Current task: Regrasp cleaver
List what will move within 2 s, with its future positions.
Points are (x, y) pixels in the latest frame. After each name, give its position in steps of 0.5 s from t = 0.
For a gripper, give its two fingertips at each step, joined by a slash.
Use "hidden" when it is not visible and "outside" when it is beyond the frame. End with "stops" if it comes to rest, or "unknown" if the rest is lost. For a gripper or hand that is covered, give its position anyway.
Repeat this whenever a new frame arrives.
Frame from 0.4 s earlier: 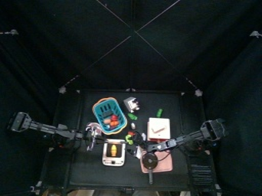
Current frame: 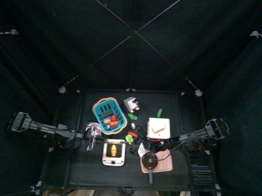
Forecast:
right gripper: (129, 151)/(133, 142) (135, 143)/(138, 137) (132, 142)/(135, 130) (128, 146)/(128, 134) (127, 147)/(126, 137)

